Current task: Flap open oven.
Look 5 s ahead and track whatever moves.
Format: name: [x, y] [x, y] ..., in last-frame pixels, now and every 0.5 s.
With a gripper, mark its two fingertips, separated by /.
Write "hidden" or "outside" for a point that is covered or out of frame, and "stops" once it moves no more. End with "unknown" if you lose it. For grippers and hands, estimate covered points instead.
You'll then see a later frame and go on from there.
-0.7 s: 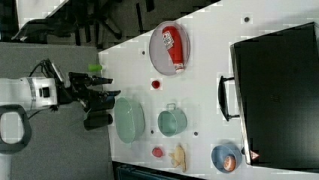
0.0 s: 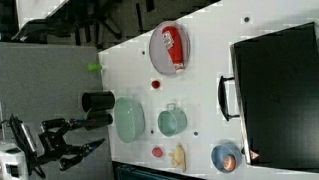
blue oven door with black handle: [236, 97] [236, 97] [236, 97] [236, 97] [236, 97] [236, 97] [236, 97] [235, 97] [231, 97] [226, 97] [226, 97]
black robot gripper: [96, 122]/[105, 140] [118, 119]/[125, 131] [141, 115]/[146, 123] [166, 112]/[169, 116] [195, 109]/[195, 112] [223, 106]/[220, 109] [227, 103]/[224, 105] [231, 100]/[227, 102] [223, 98]/[220, 100] [214, 97]/[211, 98] [215, 98]/[212, 99]

